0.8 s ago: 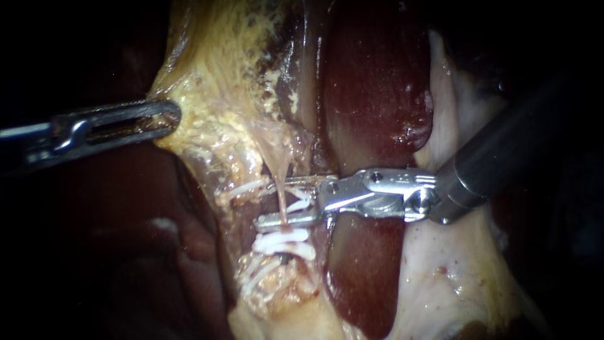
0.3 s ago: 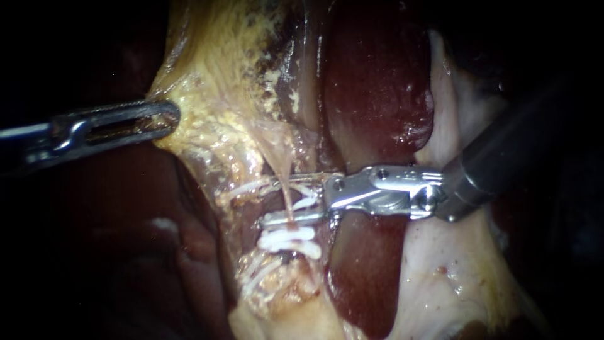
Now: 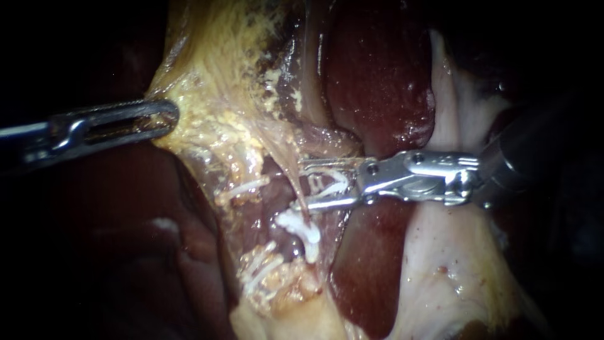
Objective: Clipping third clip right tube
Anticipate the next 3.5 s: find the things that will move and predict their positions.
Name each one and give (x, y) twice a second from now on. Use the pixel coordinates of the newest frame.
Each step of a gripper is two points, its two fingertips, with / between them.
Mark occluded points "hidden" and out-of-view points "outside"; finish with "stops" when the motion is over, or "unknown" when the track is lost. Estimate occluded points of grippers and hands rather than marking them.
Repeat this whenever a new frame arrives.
white surgical clip: (327, 183) (348, 178) (336, 190) (308, 209) (291, 210) (287, 206) (285, 201) (284, 198)
thin tissue tube: (298, 191) (287, 193) stops
right gripper: (301, 164)/(296, 207) (318, 161)/(319, 203) (307, 168)/(307, 215) (279, 187)/(279, 235) (260, 192)/(259, 233) (256, 192)/(254, 223) (255, 192)/(253, 213) (254, 192)/(252, 207)

